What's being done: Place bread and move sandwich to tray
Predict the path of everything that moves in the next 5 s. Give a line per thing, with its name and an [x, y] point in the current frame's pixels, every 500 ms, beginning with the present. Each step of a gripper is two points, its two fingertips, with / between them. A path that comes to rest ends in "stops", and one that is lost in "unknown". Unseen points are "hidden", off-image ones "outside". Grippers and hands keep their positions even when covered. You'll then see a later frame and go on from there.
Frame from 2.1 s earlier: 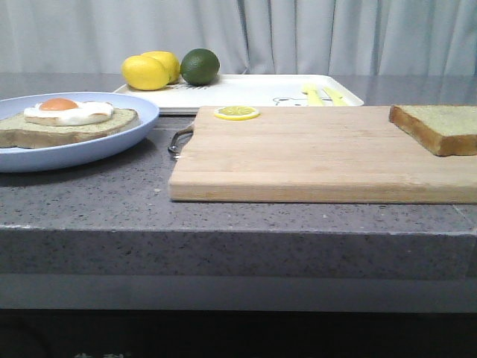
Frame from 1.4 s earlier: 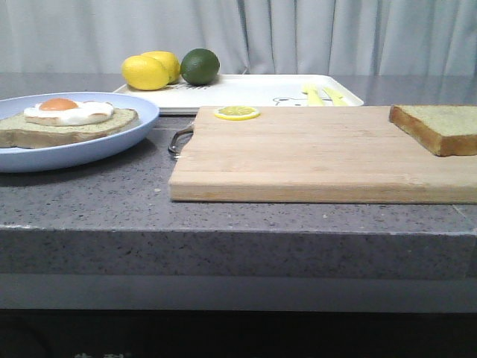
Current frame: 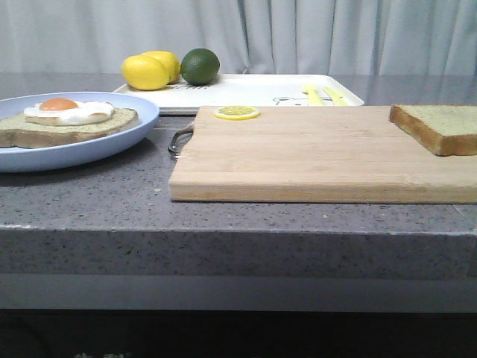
plain bread slice: [446, 128] [446, 128] [446, 128] [446, 128] [446, 128] [446, 128] [446, 128] [444, 105] [442, 76] [440, 46] [253, 29]

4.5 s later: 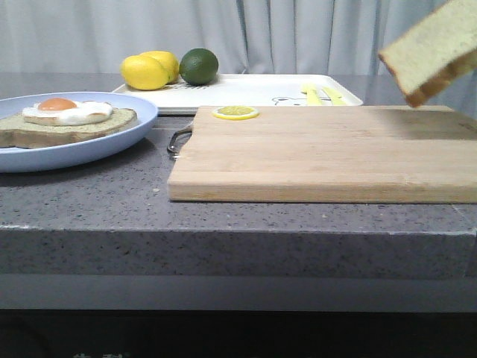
plain bread slice: [440, 46] [252, 29] [63, 11] [35, 29] [36, 65] [44, 70] [54, 82] [64, 97] stops
right gripper: outside outside outside [76, 0]/[89, 12] [69, 28]/[83, 43] [71, 34]/[84, 56] [90, 54]/[116, 78] [114, 78]/[156, 103] [158, 18]/[197, 37] outside outside

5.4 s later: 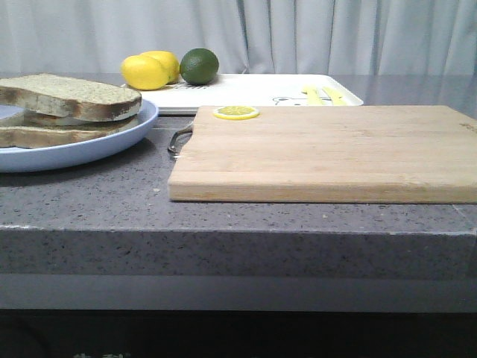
plain bread slice: [64, 97] [64, 97] [64, 97] [64, 97] [67, 96] [77, 80] [133, 50] [189, 19] [203, 57] [205, 60] [205, 64]
blue plate: [60, 132] [60, 132] [60, 132] [60, 132] [62, 131] [68, 115] [125, 82] [183, 49] [196, 83] [196, 84] [196, 88]
bread slice with fried egg: [64, 125] [64, 125] [64, 125] [64, 125] [66, 125] [72, 109] [129, 77] [187, 45] [201, 78] stops
left gripper: outside outside outside outside outside outside outside [134, 48]/[124, 54] [136, 83]/[128, 92] [137, 78]/[129, 90] [148, 57]/[121, 79]

